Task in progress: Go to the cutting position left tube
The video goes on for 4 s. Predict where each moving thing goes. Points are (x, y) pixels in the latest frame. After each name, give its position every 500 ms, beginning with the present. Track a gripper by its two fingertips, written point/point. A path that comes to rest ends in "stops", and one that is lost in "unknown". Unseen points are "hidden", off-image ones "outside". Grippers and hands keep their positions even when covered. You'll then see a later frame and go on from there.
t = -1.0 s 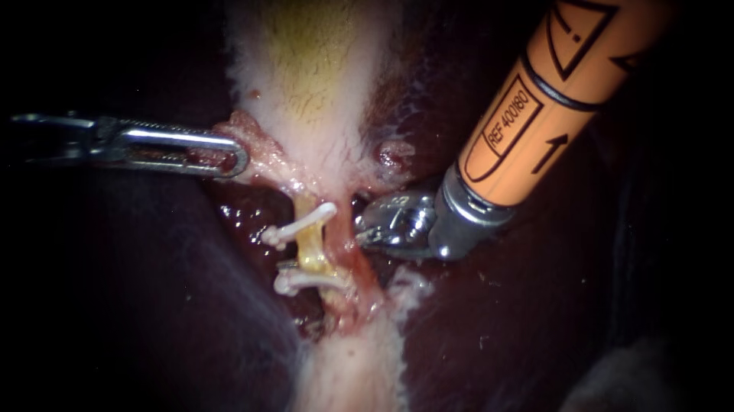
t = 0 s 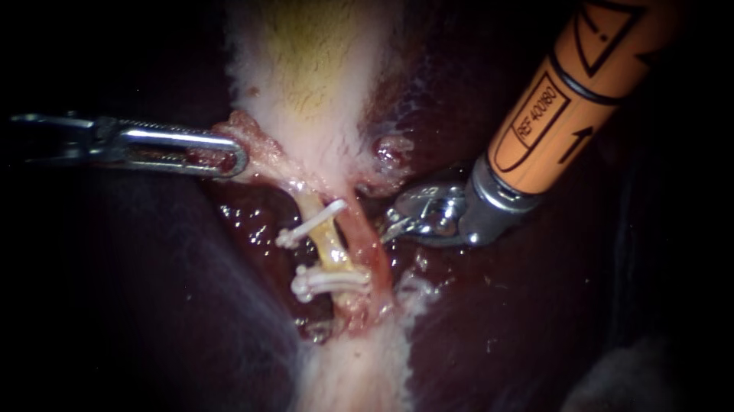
yellow tube with white clips: (328, 247) (318, 243) (317, 243) (317, 243) (316, 243) (312, 243) stops
red tube: (367, 247) (354, 248) stops
right gripper: (347, 238)/(352, 256) (376, 219)/(374, 261) (389, 214)/(390, 260) (347, 226)/(345, 277) (328, 233)/(324, 283) (322, 231)/(316, 279) (307, 234)/(293, 278) (291, 237)/(271, 277) (281, 239)/(258, 277)

